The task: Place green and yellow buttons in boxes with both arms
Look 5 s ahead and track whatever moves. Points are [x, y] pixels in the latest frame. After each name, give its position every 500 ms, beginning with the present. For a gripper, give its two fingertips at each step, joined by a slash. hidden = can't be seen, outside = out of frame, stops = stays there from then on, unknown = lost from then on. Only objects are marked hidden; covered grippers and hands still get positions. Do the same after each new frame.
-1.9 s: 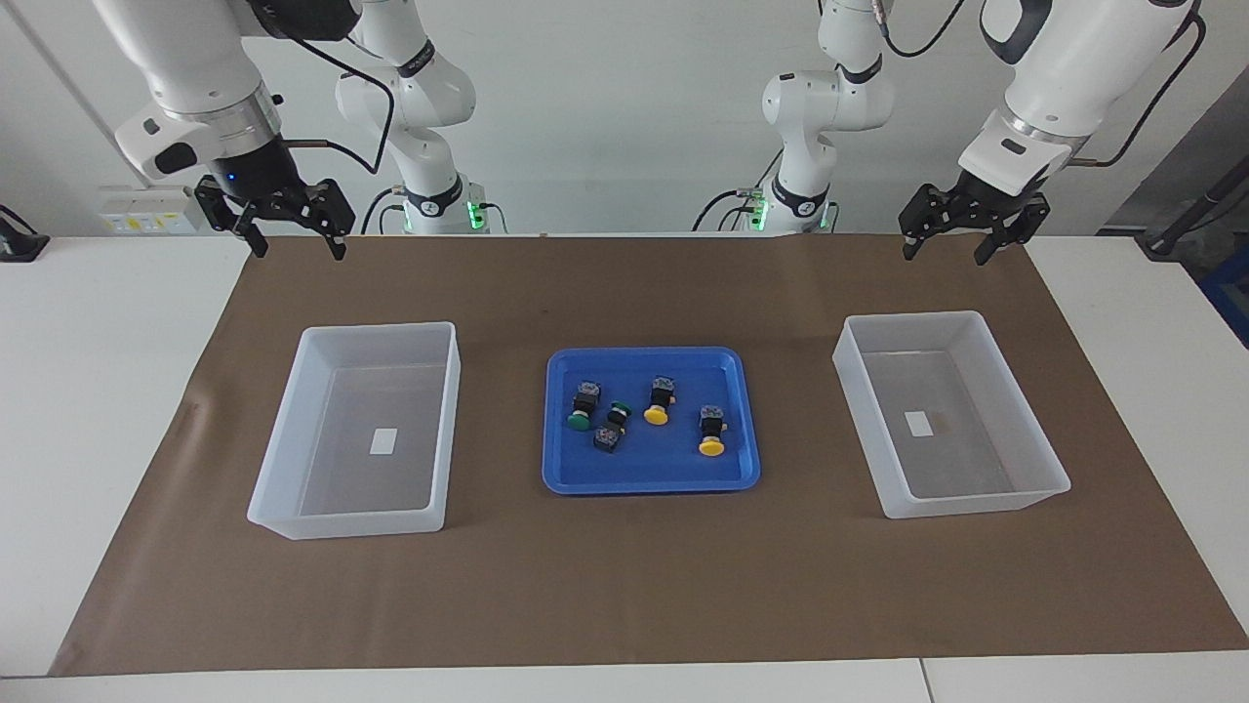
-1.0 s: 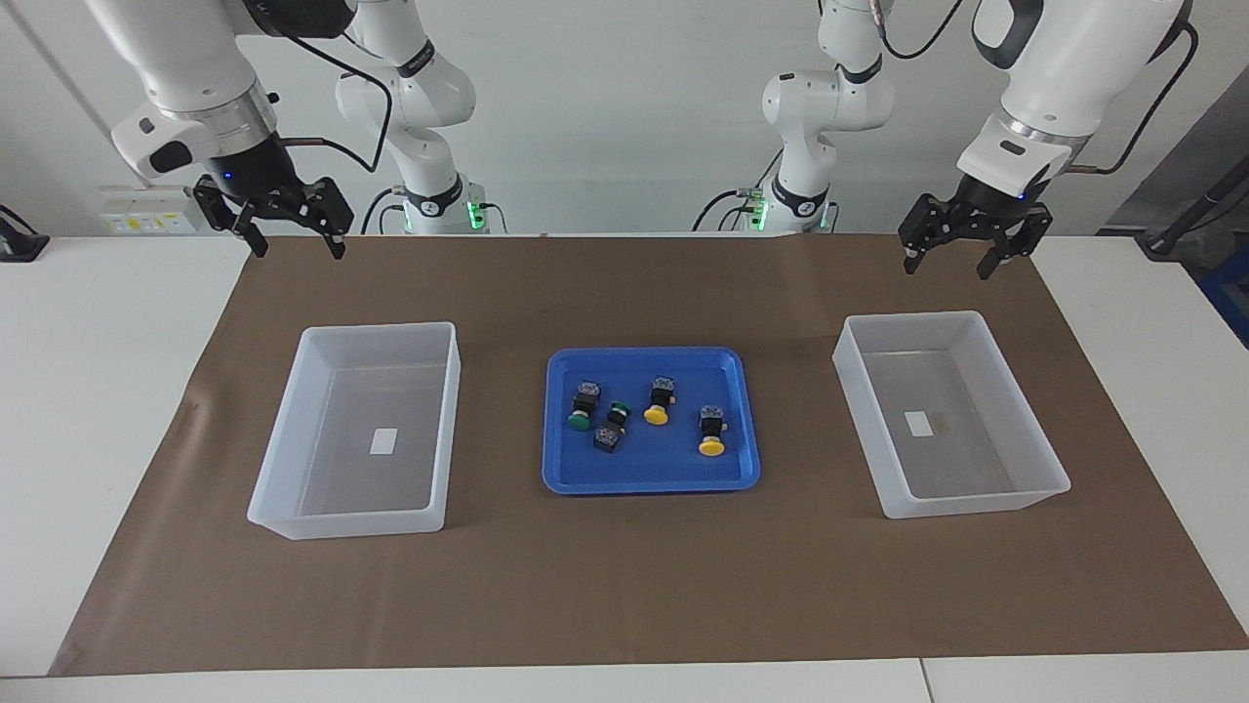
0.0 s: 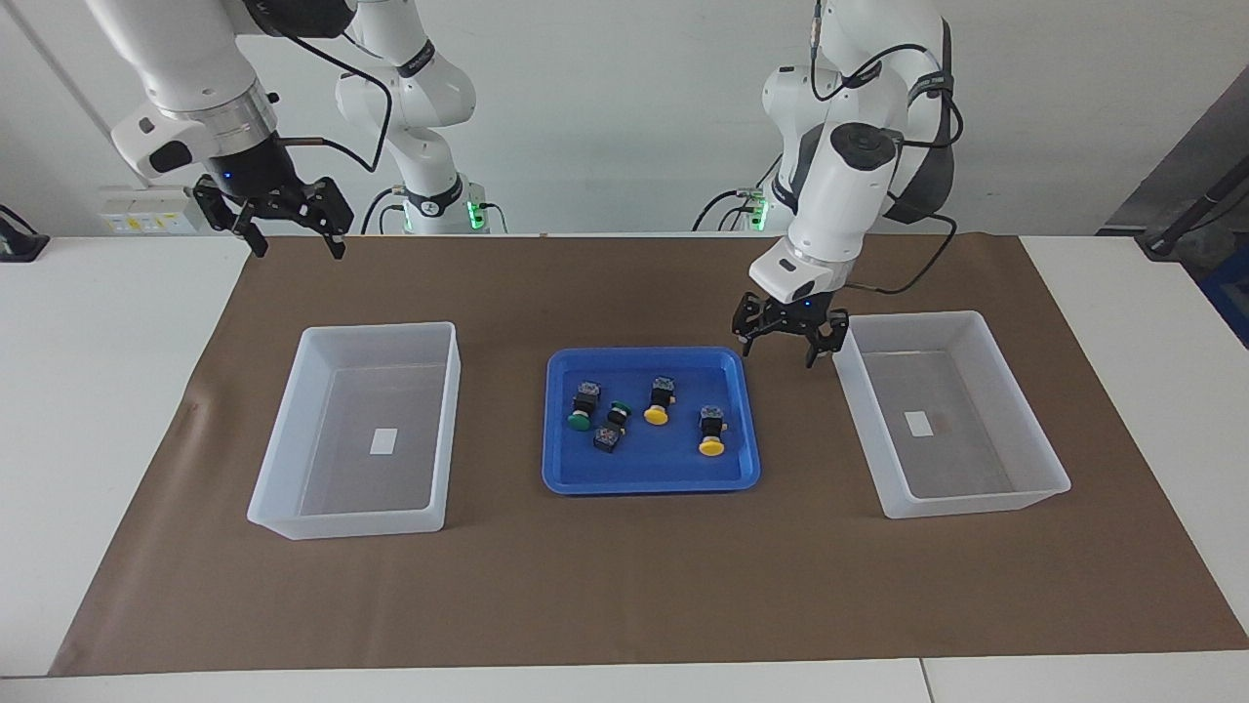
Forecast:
yellow push button: [710, 432] [710, 432] [710, 432] [714, 428] [748, 409] [861, 400] [937, 426] [950, 462] [938, 480] stops
robot's left gripper: [749, 354]/[807, 364] [720, 371]/[775, 381] [683, 408]/[734, 417] [691, 418]/[715, 421] [720, 390]/[743, 391] [842, 384]/[866, 382] [912, 410]/[937, 409] [930, 450]/[955, 449] [919, 471]/[946, 473] [916, 463]/[976, 466] [900, 389]/[962, 396]
robot's right gripper: [264, 251]/[336, 253] [264, 251]/[336, 253] [264, 251]/[336, 253] [264, 251]/[336, 253] [264, 251]/[336, 253] [274, 260]/[345, 262] [383, 307]/[449, 312] [546, 387]/[602, 398] [585, 410]/[637, 421] [595, 418]/[633, 425] [595, 423]/[631, 430]

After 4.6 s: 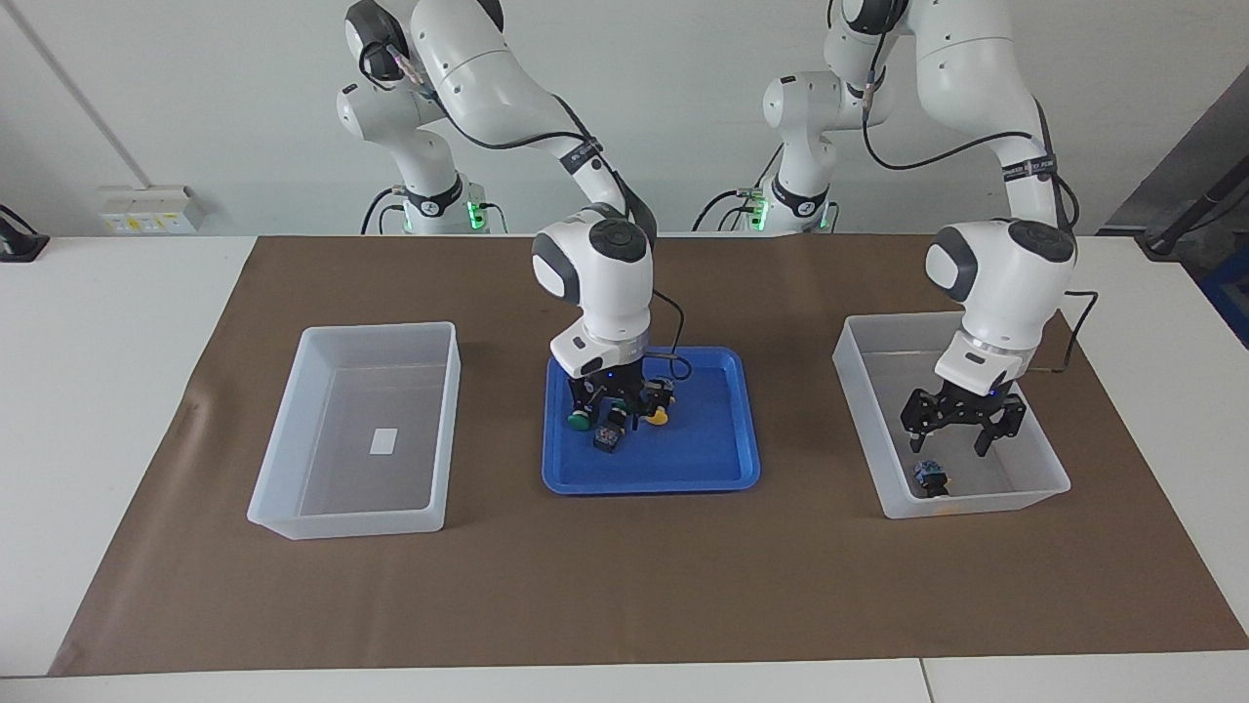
green push button: [611, 428] [611, 428] [586, 425] [438, 409] [362, 438] [352, 453] stops
yellow push button: [660, 400] [660, 400] [660, 400] [660, 400] [660, 400] [660, 400] [707, 387] [810, 381] [908, 381] [948, 413] [973, 454]
robot's left gripper: [920, 448]/[980, 451] [881, 378]/[944, 386] [763, 368]/[823, 383] [687, 357]/[741, 375] [640, 375]/[688, 391] [643, 390]/[678, 400] [687, 387]/[711, 391] [803, 362]/[828, 363] [889, 369]/[914, 368] [931, 405]/[955, 403] [951, 444]/[974, 442]
robot's right gripper: [596, 421]/[633, 428] [595, 424]/[630, 431] [596, 423]/[616, 428] [429, 382]/[453, 385] [348, 430]/[371, 430] [344, 447]/[365, 448] [328, 442]/[385, 442] [419, 390]/[483, 393] [533, 392]/[590, 396] [563, 408]/[613, 411] [575, 417]/[611, 420]

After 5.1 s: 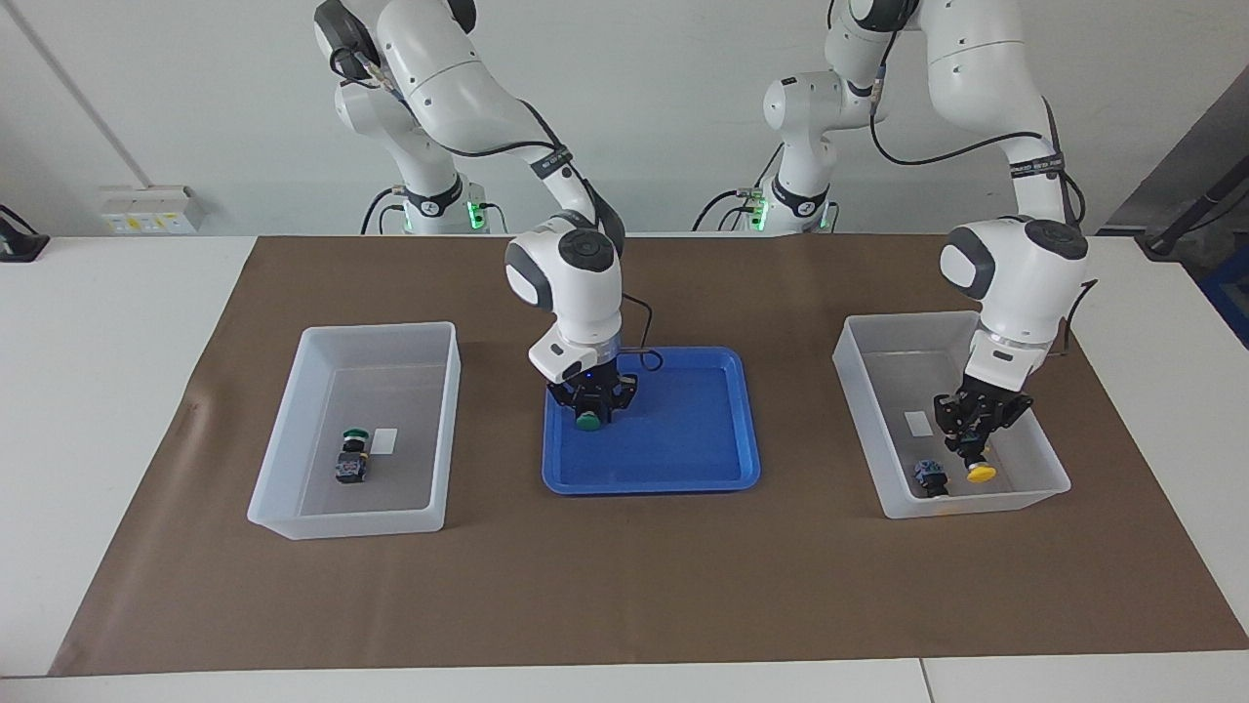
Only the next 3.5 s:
green push button: [589, 406] [584, 402] [471, 405] [395, 412] [396, 430] stops
robot's left gripper: [955, 448]/[978, 446] [962, 471]/[985, 468] [955, 473]/[983, 470] [948, 467]/[1002, 462] [909, 426]/[967, 426] [875, 352]/[935, 358] [907, 280]/[977, 286] [911, 251]/[981, 258]
robot's right gripper: [578, 418]/[609, 420] [574, 416]/[593, 418] [446, 415]/[469, 416] [373, 422]/[395, 421] [379, 432]/[410, 430] [331, 407]/[393, 411] [284, 330]/[354, 340] [245, 282]/[316, 295]

